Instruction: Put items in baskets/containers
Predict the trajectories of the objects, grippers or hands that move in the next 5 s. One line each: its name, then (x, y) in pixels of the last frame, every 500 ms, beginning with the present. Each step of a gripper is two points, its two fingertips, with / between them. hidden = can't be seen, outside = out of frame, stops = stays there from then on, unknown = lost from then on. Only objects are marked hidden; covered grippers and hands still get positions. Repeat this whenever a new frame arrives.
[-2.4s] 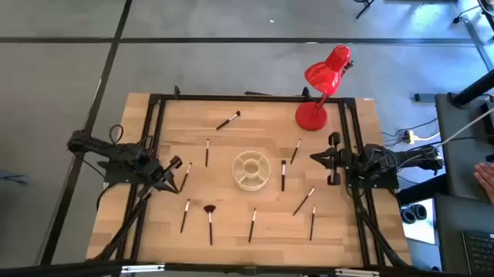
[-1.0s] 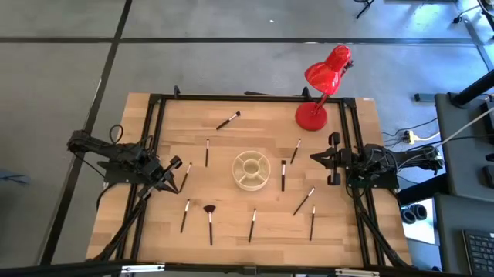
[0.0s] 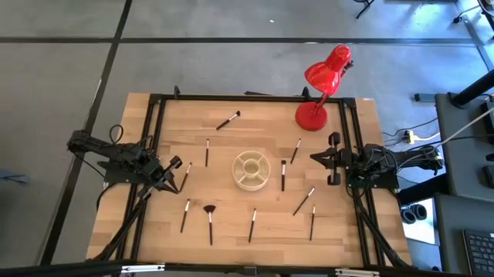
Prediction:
robot's left gripper: (178, 193)/(178, 194) (188, 179)/(187, 180) (192, 157)/(192, 157) (175, 158)/(175, 159) (185, 115)/(186, 115) (212, 108)/(215, 111) (228, 106)/(231, 109) (232, 108)/(236, 114) (231, 112)/(235, 117) (232, 105)/(235, 111) (233, 114)/(237, 122)
robot's right gripper: (310, 158)/(310, 157) (310, 163)/(310, 162) (312, 149)/(312, 148) (306, 147)/(307, 147) (304, 137)/(304, 137) (299, 132)/(301, 131) (299, 139)/(301, 138) (299, 142)/(301, 141) (298, 144)/(300, 142) stops

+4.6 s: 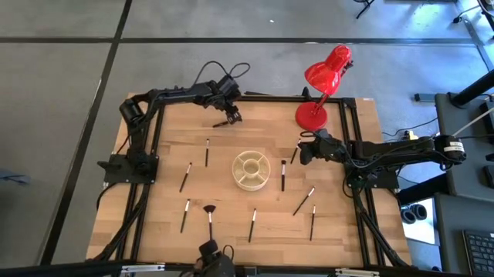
angled makeup brush: (227, 122) (227, 122) (227, 122) (226, 120) (224, 118) (224, 119) (223, 118) (222, 119) (245, 125) (255, 146) (258, 157)
robot's left gripper: (234, 105)/(237, 112) (232, 115)/(235, 122) (231, 116)/(233, 120) (231, 117)/(233, 120) (236, 105)/(237, 107) (234, 109)/(238, 115) (235, 107)/(237, 111) (236, 110)/(236, 111) (261, 114)/(261, 114) (263, 135)/(264, 136) (264, 149)/(264, 150)

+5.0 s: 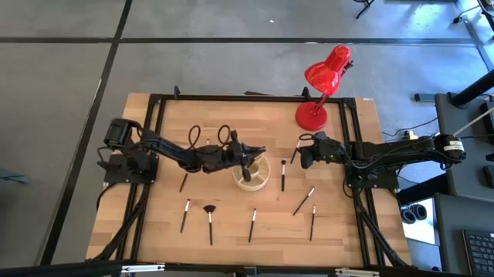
thin makeup brush: (296, 151) (296, 151) (296, 151) (296, 151) (296, 151) (287, 149) (272, 145) (257, 142) (253, 150) (249, 159) (246, 164)
robot's left gripper: (264, 149)/(264, 150) (264, 149)/(265, 151) (257, 139)/(261, 148) (247, 122)/(251, 129) (246, 118)/(250, 125) (230, 111)/(234, 117) (213, 112)/(217, 118) (212, 117)/(216, 122) (211, 119)/(215, 124) (212, 128)/(217, 133) (211, 141)/(216, 143)
robot's right gripper: (298, 149)/(299, 148) (298, 145)/(300, 144) (299, 148)/(301, 147) (297, 141)/(301, 141) (296, 141)/(301, 141) (298, 142)/(298, 142) (283, 133)/(283, 133) (256, 134)/(257, 133) (247, 156)/(247, 155) (256, 149)/(261, 144) (287, 134)/(296, 130)

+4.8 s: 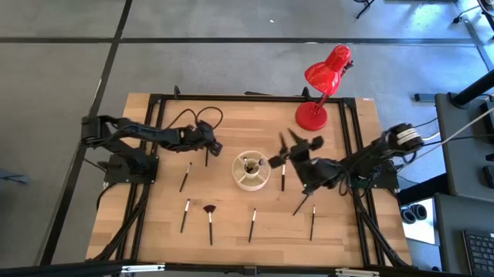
thin makeup brush: (207, 152) (207, 152) (205, 152) (206, 153) (204, 155) (203, 152) (219, 143) (243, 142) (254, 153) (253, 161) (252, 166)
robot's left gripper: (212, 137)/(217, 140) (216, 137)/(221, 140) (214, 133)/(219, 137) (202, 138)/(208, 141) (201, 145)/(205, 147) (203, 145)/(204, 145) (222, 128)/(223, 129) (249, 131)/(250, 131) (259, 146)/(259, 147) (259, 151)/(259, 153) (256, 147)/(259, 154)
robot's right gripper: (282, 134)/(290, 130) (287, 134)/(295, 130) (263, 147)/(268, 140) (277, 145)/(282, 141) (279, 144)/(284, 139) (279, 143)/(284, 139) (282, 137)/(287, 133) (283, 135)/(289, 131) (284, 135)/(290, 131) (282, 139)/(287, 134) (280, 143)/(285, 139)

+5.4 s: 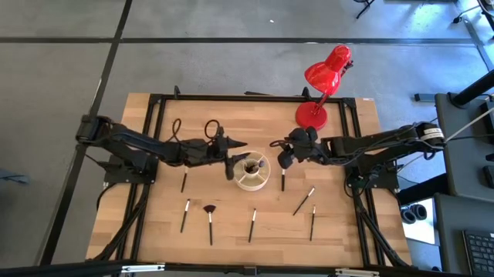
thick makeup brush: (283, 175) (283, 175) (283, 175) (283, 175) (284, 176) (284, 176) (281, 155) (258, 148) (251, 159) (247, 163) (247, 163)
robot's left gripper: (248, 143)/(250, 152) (220, 139)/(224, 146) (202, 143)/(207, 148) stops
robot's right gripper: (279, 144)/(284, 139) (286, 158)/(291, 155) (286, 175)/(291, 171) (284, 176)/(290, 173) (280, 161)/(286, 159) (282, 164)/(285, 163) (282, 137)/(282, 137) (262, 132)/(262, 132) (249, 149)/(251, 148) (266, 142)/(273, 138) (285, 176)/(288, 172)

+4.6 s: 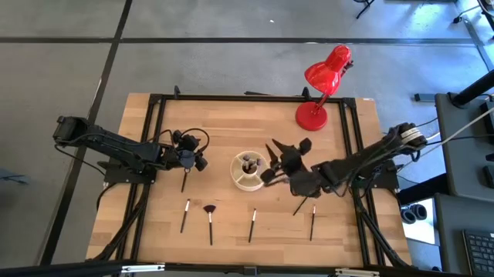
thin makeup brush: (304, 201) (304, 201) (304, 201) (304, 201) (304, 199) hidden (312, 152) hidden hidden hidden (313, 150)
robot's right gripper: (266, 144)/(272, 140) (298, 181)/(301, 177) (311, 190)/(310, 185) (314, 193)/(312, 188) (313, 193)/(312, 192) (314, 180)/(314, 180) (290, 154)/(289, 154) (303, 155)/(303, 152) (304, 167)/(302, 162) (303, 162)/(301, 157) (298, 158)/(297, 154)

